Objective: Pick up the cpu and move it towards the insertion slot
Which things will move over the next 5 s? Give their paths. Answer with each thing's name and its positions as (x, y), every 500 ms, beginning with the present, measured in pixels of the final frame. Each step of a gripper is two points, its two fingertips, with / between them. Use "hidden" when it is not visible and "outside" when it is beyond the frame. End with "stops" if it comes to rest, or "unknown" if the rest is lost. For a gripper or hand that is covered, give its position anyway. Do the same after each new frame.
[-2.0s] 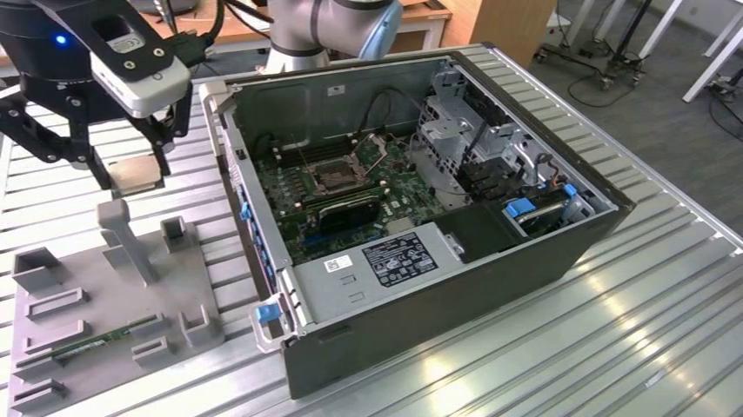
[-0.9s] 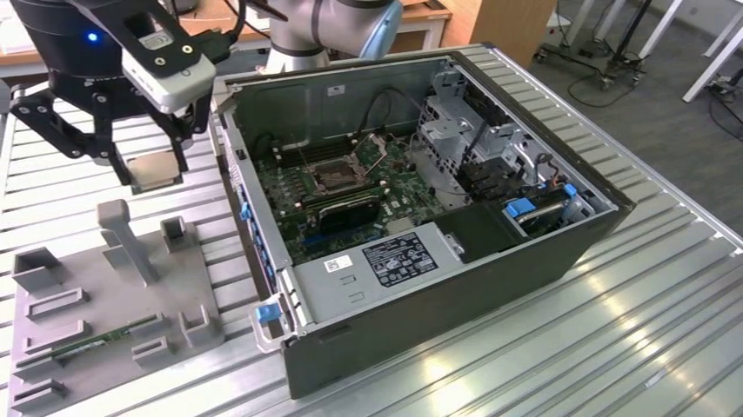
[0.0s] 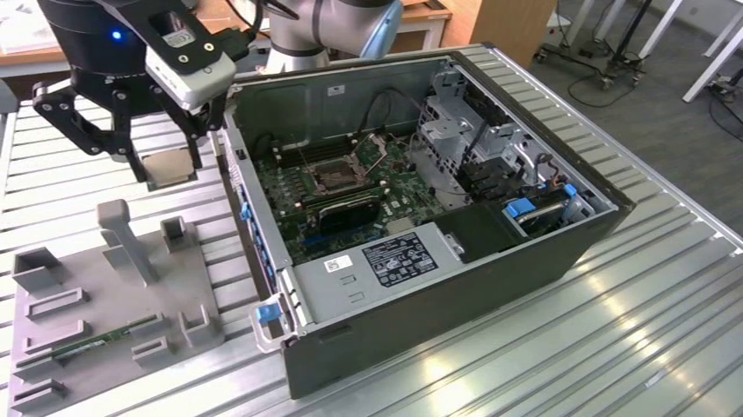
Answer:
square silver CPU: (168, 168) (170, 167) (172, 167) (175, 166) (179, 165) (183, 165) (187, 164) (191, 163) (196, 162) (202, 161) (208, 159)
gripper: (258, 224)/(217, 237) (260, 223)/(219, 236) (261, 223)/(219, 236) (263, 222)/(222, 235) (266, 222)/(225, 234) (269, 221)/(229, 233) (273, 219)/(233, 232) (277, 218)/(237, 231) (281, 217)/(242, 229) (286, 216)/(247, 228) (291, 215)/(252, 227)

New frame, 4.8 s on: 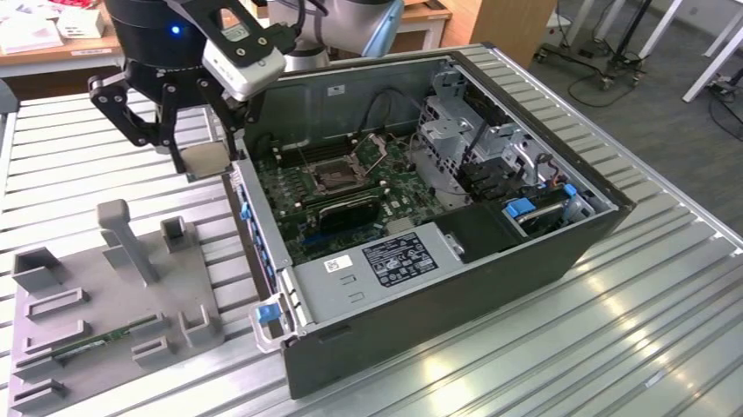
square silver CPU: (206, 160) (212, 158) (219, 157) (224, 156) (227, 155) (230, 154) (234, 153) (238, 152) (245, 151) (251, 150) (258, 149)
gripper: (289, 215)/(250, 227) (294, 214)/(256, 225) (300, 212)/(262, 224) (306, 210)/(269, 222) (312, 209)/(275, 220) (312, 208)/(275, 220) (312, 208)/(275, 220) (315, 208)/(278, 219) (319, 206)/(283, 218) (325, 205)/(289, 216) (332, 203)/(296, 214)

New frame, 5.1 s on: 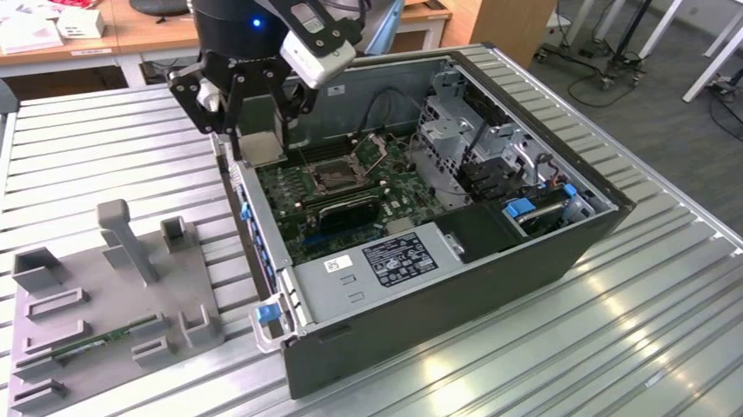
square silver CPU: (259, 148) (267, 147) (275, 145) (282, 144) (288, 142) (295, 141) (303, 140) (309, 139) (314, 138) (318, 137) (321, 136)
gripper: (333, 203)/(298, 213) (340, 201)/(305, 212) (346, 199)/(311, 210) (352, 197)/(318, 208) (358, 196)/(324, 206) (364, 194)/(331, 204) (369, 192)/(337, 202) (374, 191)/(342, 201) (378, 190)/(346, 200) (382, 189)/(350, 199) (385, 188)/(353, 198)

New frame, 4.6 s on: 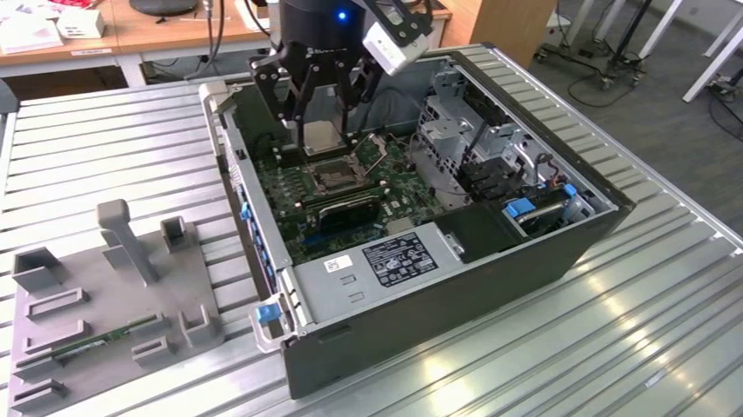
square silver CPU: (319, 137) (321, 136) (323, 136) (324, 136) (326, 135) (330, 134) (336, 133) (342, 132) (345, 131) (349, 130) (353, 130)
gripper: (382, 189)/(351, 198) (385, 188)/(354, 198) (386, 188)/(354, 197) (386, 188)/(354, 197) (387, 187)/(356, 197) (391, 186)/(360, 196) (397, 184)/(366, 194) (402, 183)/(372, 193) (406, 182)/(376, 191) stops

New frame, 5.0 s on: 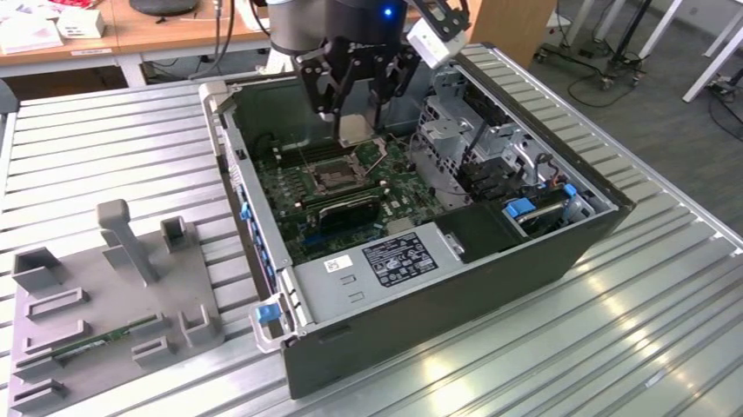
square silver CPU: (353, 130) (356, 129) (359, 128) (362, 128) (365, 127) (369, 126) (372, 125) (376, 125) (379, 124) (382, 123) (386, 123)
gripper: (410, 181)/(381, 190) (412, 180)/(383, 189) (414, 180)/(385, 189) (417, 179)/(388, 188) (420, 178)/(392, 187) (424, 177)/(395, 186) (427, 176)/(398, 185) (429, 175)/(401, 184) (431, 175)/(403, 184) (434, 174)/(406, 183) (438, 173)/(410, 182)

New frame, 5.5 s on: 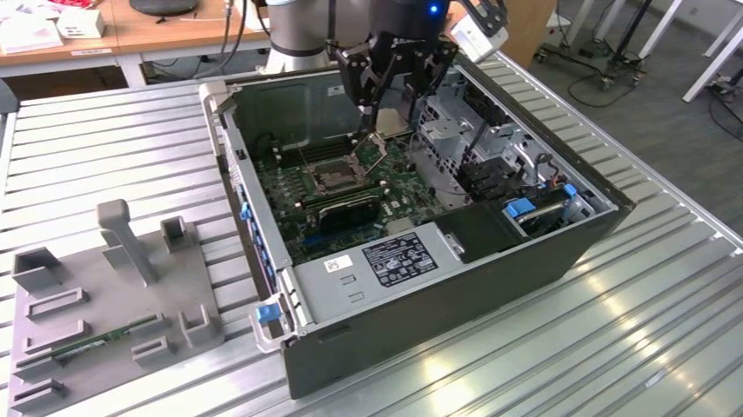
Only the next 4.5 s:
square silver CPU: (389, 123) (392, 122) (394, 121) (397, 121) (399, 120) (401, 120) (403, 120) stops
gripper: (440, 172)/(412, 181) (442, 172)/(414, 181) (444, 171)/(416, 180) (446, 171)/(418, 179) (447, 170)/(420, 179) (449, 170)/(422, 178) (451, 169)/(424, 178) stops

